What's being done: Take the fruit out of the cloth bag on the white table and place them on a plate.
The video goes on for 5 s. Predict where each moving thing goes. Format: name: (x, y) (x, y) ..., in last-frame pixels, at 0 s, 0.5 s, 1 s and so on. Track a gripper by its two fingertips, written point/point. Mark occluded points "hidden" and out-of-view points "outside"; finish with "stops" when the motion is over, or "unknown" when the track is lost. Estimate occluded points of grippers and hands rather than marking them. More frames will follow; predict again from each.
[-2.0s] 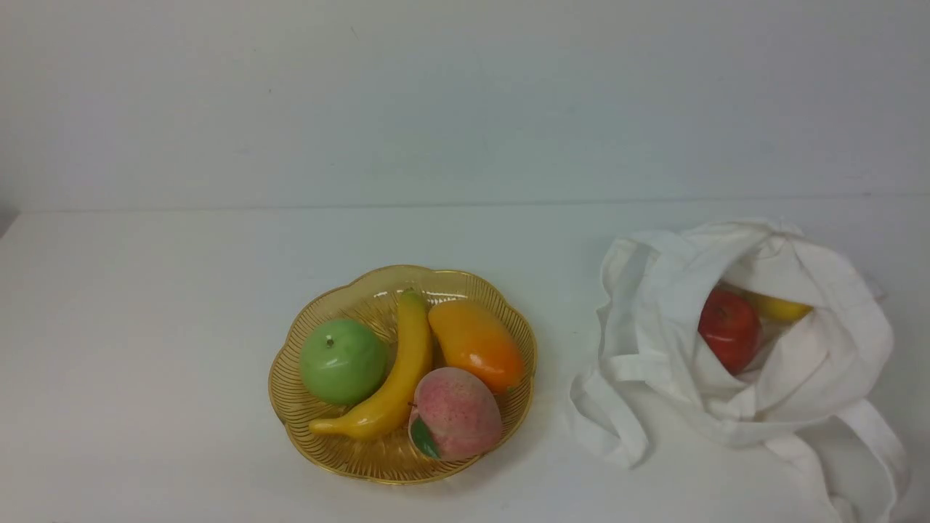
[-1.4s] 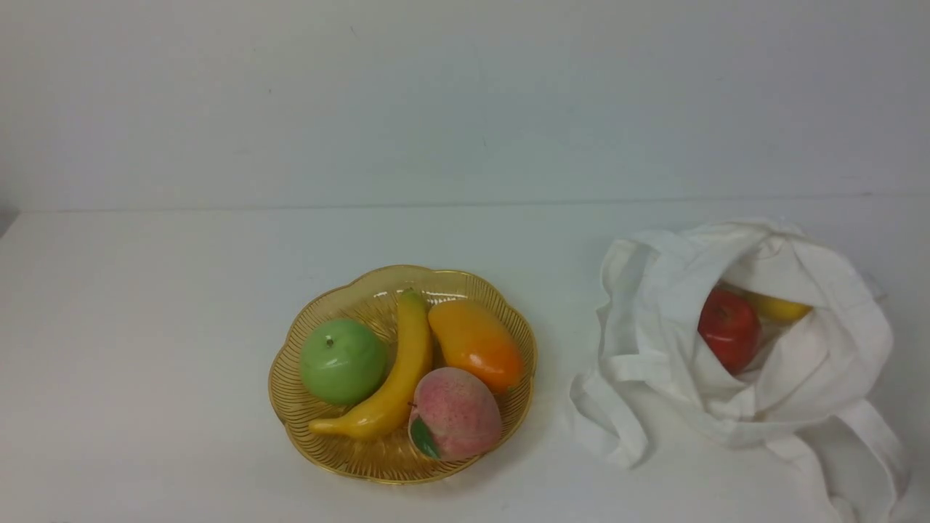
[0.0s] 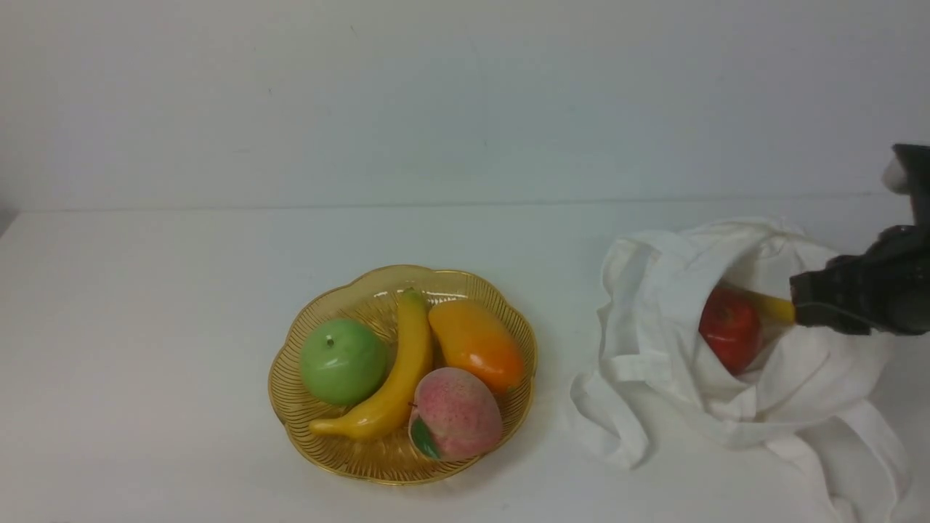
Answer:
red apple: (724, 330) (727, 333) (727, 330) (716, 322) (709, 323) (707, 332) (708, 329) (708, 330) (706, 326) (696, 320) (708, 332)
white cloth bag: (745, 343) (745, 343) (743, 340) (731, 333) (724, 335) (721, 344) (721, 344) (721, 344) (718, 342) (707, 332) (709, 339)
robot's right gripper: (796, 307)/(822, 307) (714, 305)/(773, 298) (698, 306)/(757, 305) (688, 311)/(747, 306) (686, 311)/(739, 308) (731, 316)/(732, 316) (719, 295)/(751, 290) (687, 327)/(756, 317) (682, 314)/(751, 308) (662, 312)/(718, 303) (683, 329)/(741, 316)

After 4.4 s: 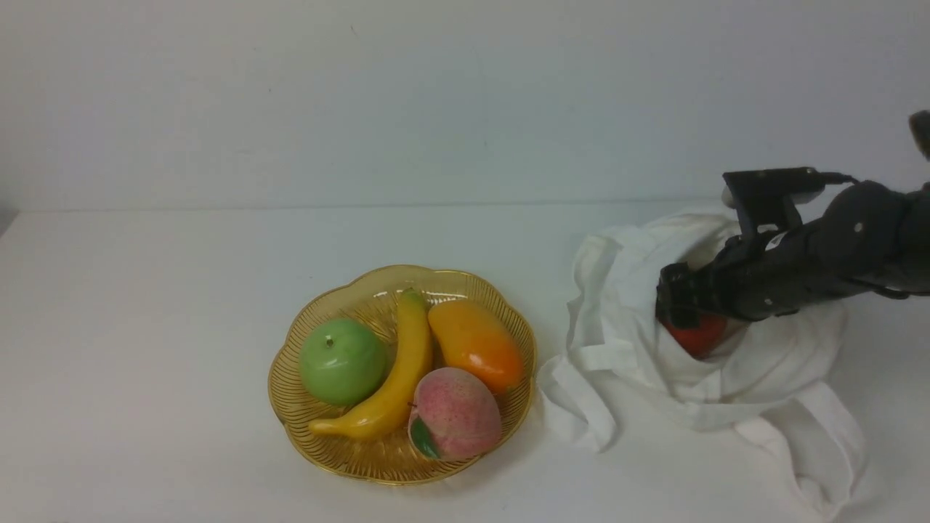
red apple: (693, 317) (707, 333) (699, 294) (576, 279) (468, 304) (428, 325) (412, 332) stops
robot's right gripper: (660, 311)/(723, 301) (673, 320)/(730, 309) (714, 290)/(778, 276) (564, 278)/(620, 251) (392, 303)/(443, 277) (389, 313)/(440, 288) (420, 287)/(477, 257) (670, 118)/(672, 117) (920, 204)/(920, 204) outside outside

